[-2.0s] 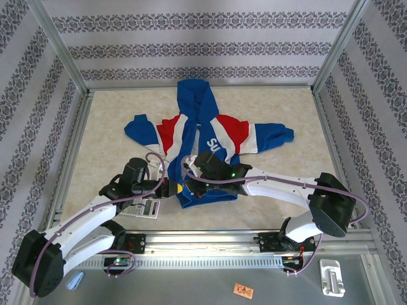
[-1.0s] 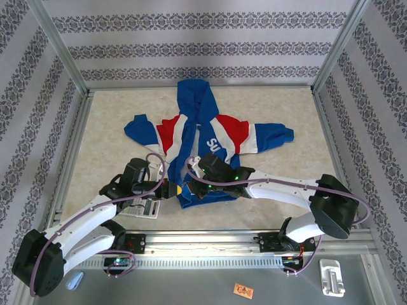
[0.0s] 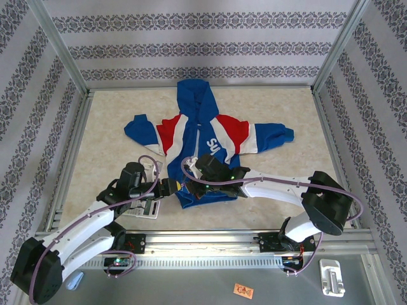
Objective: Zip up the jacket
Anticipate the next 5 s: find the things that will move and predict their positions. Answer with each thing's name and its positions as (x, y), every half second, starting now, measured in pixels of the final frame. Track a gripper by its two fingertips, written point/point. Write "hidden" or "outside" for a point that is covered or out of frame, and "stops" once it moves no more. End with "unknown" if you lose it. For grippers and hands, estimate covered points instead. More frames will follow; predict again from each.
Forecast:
robot's left gripper: (174, 189)/(180, 187) (178, 188)/(182, 186) (179, 188)/(179, 188) (177, 190)/(178, 190) (176, 192)/(176, 192) (176, 193)/(176, 193) (176, 194)/(176, 194) (175, 195)/(175, 194) (175, 195)/(175, 195) (175, 198)/(175, 197) (170, 202)/(170, 202)
robot's right gripper: (188, 186)/(188, 186) (187, 186)/(187, 185) (187, 183)/(187, 183) (187, 180)/(187, 180) (189, 173)/(189, 173) (192, 164)/(192, 164) (196, 157)/(196, 157) (200, 148)/(201, 148) (203, 139)/(203, 139) (205, 125)/(205, 125) (190, 142)/(192, 141)

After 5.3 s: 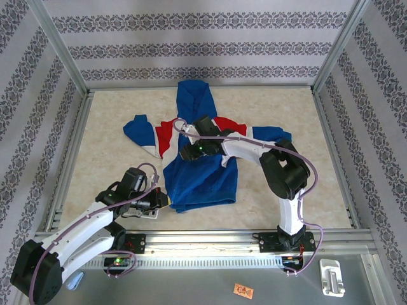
robot's right gripper: (183, 155)/(187, 152) (187, 159)/(194, 156) (185, 160)/(191, 158) (181, 160)/(186, 158) (185, 155)/(187, 154) (185, 157)/(190, 154) (184, 157)/(190, 153) (188, 157)/(195, 153) (190, 157)/(195, 154) (190, 151)/(196, 149) (187, 157)/(193, 156)

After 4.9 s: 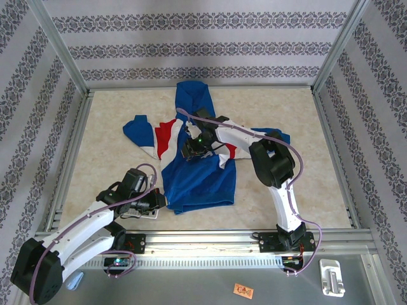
robot's right gripper: (185, 155)/(191, 154) (189, 158)/(195, 158) (186, 157)/(190, 157) (183, 156)/(187, 155) (182, 156)/(186, 156) (185, 158)/(185, 158) (188, 150)/(189, 150) (190, 143)/(190, 143) (192, 126)/(192, 126) (196, 112)/(196, 112) (199, 109)/(199, 109)

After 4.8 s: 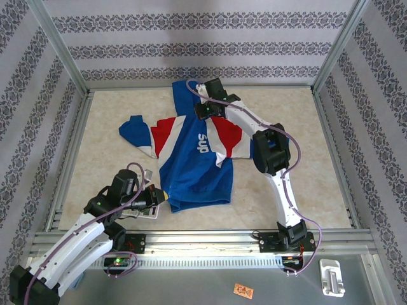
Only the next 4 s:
robot's left gripper: (167, 198)/(167, 198) (170, 194)/(170, 194) (166, 192)/(172, 190) (148, 155)/(160, 155) (127, 145)/(149, 147) (116, 148)/(140, 149) (116, 148)/(139, 148) (119, 146)/(140, 146) (121, 143)/(142, 143)
robot's right gripper: (199, 110)/(199, 110) (201, 104)/(201, 104) (209, 94)/(218, 92) (218, 97)/(233, 92) (245, 134)/(269, 130) (259, 153)/(283, 150) (262, 146)/(284, 145) (260, 140)/(282, 139) (262, 136)/(284, 136)

